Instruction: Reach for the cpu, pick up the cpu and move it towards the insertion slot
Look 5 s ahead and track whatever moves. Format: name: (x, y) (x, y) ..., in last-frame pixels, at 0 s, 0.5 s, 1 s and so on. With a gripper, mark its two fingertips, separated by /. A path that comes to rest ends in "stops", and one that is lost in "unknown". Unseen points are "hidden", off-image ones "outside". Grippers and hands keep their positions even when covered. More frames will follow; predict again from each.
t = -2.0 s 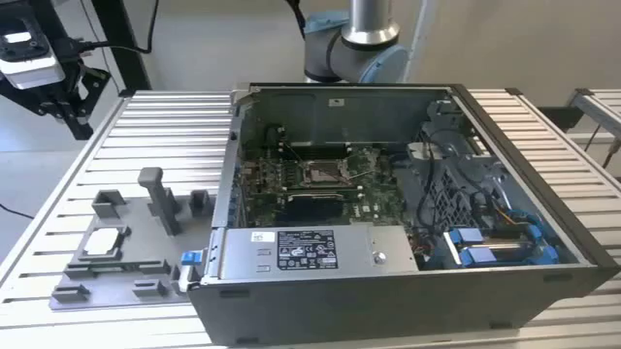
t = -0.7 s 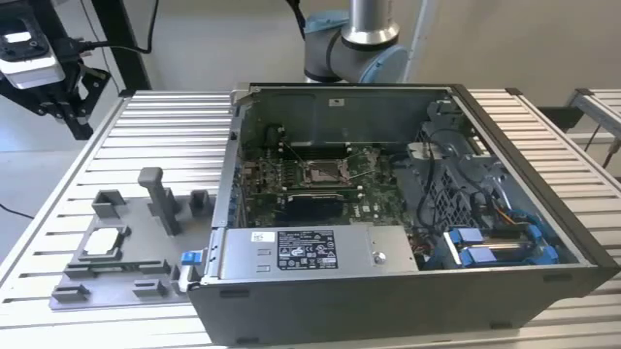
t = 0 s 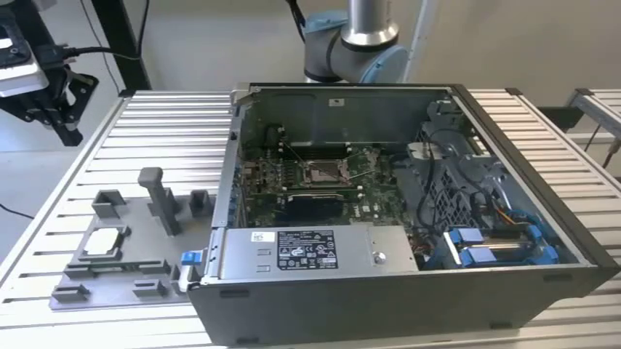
gripper: (72, 134)/(72, 134) (65, 148)/(65, 148) (60, 152)/(60, 152) (64, 151)/(54, 151) (91, 145)/(18, 145) (91, 145)/(18, 145) (91, 145)/(18, 145) (92, 147)/(20, 147) (95, 152)/(24, 152) (97, 157)/(27, 157) (99, 161)/(30, 162)

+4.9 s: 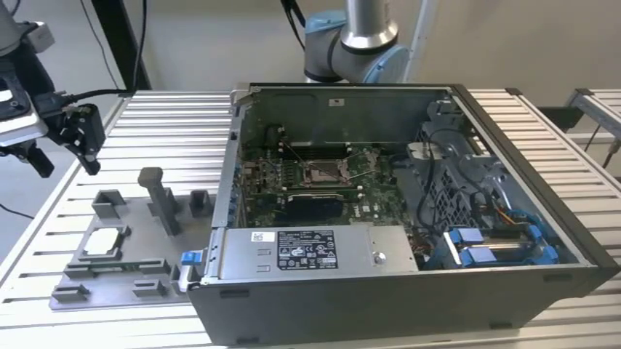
gripper: (98, 160)/(29, 161) (101, 165)/(32, 166) (103, 170)/(36, 171) (105, 174)/(38, 175) (107, 178)/(41, 180) (108, 183)/(44, 185) (109, 189)/(45, 191) (108, 197)/(44, 199) (109, 201)/(46, 203) (111, 205)/(49, 207) (113, 208)/(51, 211)

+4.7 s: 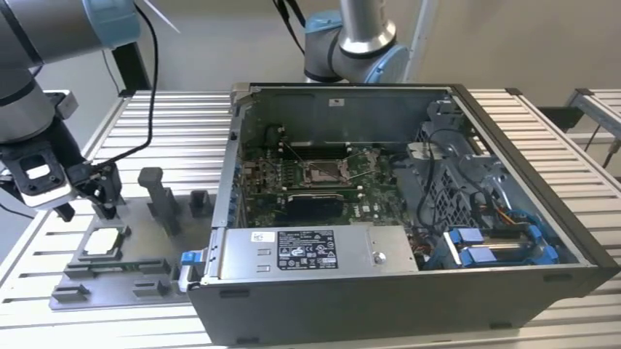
gripper: (112, 206)/(50, 208) (113, 210)/(52, 212) (114, 215)/(54, 217) (115, 219)/(55, 221) (116, 221)/(56, 223) (116, 225)/(57, 227) (117, 228)/(59, 231) stops

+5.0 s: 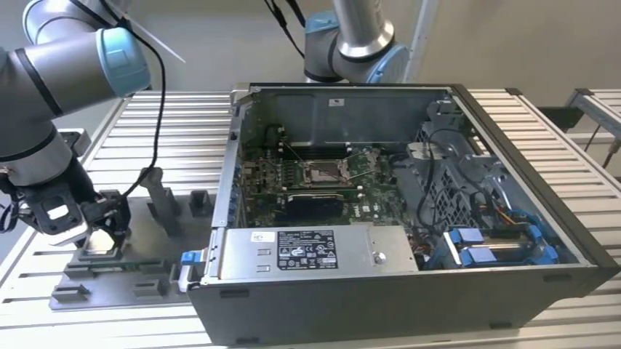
silver square CPU: (102, 241) (102, 241) (101, 241) (101, 241) (99, 239) (93, 233) (86, 224) (78, 214) (70, 204) (62, 194) (54, 184)
gripper: (119, 232)/(61, 234) (119, 233)/(61, 235) (93, 238)/(93, 238) (93, 238)/(93, 238) (93, 237)/(93, 237) (88, 229)/(88, 229) (82, 221)/(82, 221) (76, 212)/(76, 212) (70, 202)/(70, 202) (64, 192)/(64, 192) (56, 181)/(56, 181)

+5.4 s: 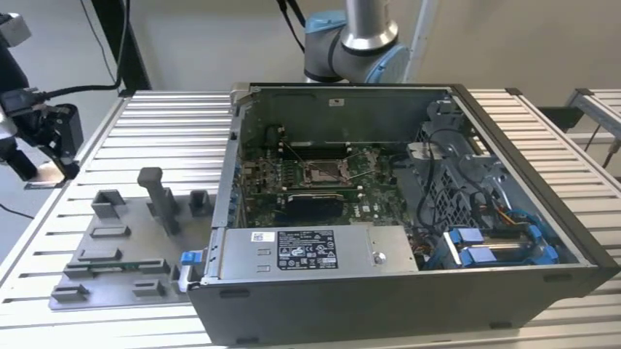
silver square CPU: (48, 175) (38, 162) (28, 149) (18, 136) (27, 132) (41, 131) (54, 129) (69, 128) (91, 127) (112, 126) (133, 126)
gripper: (50, 172)/(50, 172) (42, 159)/(42, 159) (33, 145)/(33, 145) (24, 131)/(24, 131) (21, 126)/(21, 126) (36, 126)/(36, 126) (57, 126)/(57, 126) (78, 126)/(78, 126) (99, 127)/(99, 127) (119, 127)/(119, 127) (139, 127)/(139, 127)

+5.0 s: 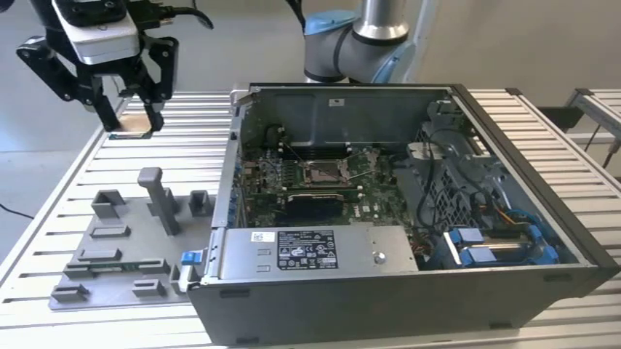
silver square CPU: (133, 126) (152, 125) (172, 125) (192, 124) (212, 123) (232, 123) (250, 122) (268, 122) (286, 122) (305, 122) (320, 122)
gripper: (139, 127)/(139, 127) (159, 127)/(159, 127) (179, 127)/(179, 127) (198, 127)/(198, 127) (216, 128)/(216, 128) (235, 128)/(235, 128) (252, 128)/(252, 128) (270, 128)/(270, 128) (287, 128)/(287, 128) (305, 128)/(305, 128) (323, 129)/(323, 129)

